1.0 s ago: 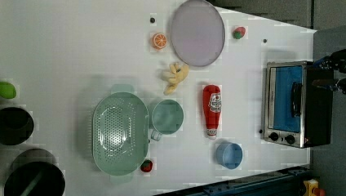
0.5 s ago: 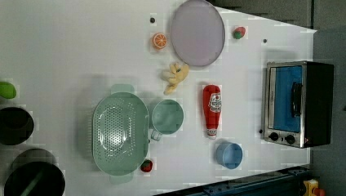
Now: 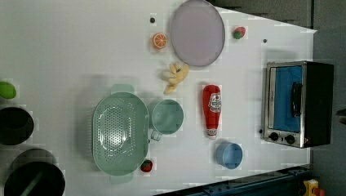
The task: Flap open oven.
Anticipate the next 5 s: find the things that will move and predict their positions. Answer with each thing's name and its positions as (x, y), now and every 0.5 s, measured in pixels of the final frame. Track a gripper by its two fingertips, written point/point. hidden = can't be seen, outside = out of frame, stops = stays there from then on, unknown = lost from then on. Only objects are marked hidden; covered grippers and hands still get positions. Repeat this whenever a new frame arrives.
blue oven door with black handle: (287, 99) (287, 99) (287, 99) (287, 99) (287, 99) (287, 99) (286, 99) (282, 99) (271, 99) (260, 98) (259, 98)
robot gripper: (336, 113)/(339, 121) (324, 112)/(326, 115) (317, 106)/(319, 108) (308, 103)/(310, 104) (299, 101)/(301, 103) (296, 102)/(298, 103) (293, 101)/(294, 103) (283, 99)/(285, 101) (263, 97)/(264, 99) (244, 97)/(245, 99) (243, 93)/(244, 95)

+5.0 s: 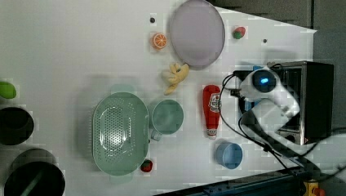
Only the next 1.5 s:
robot gripper: (241, 94)/(243, 96) (260, 82)/(262, 85) (284, 85)/(286, 89) (311, 101)/(314, 105)

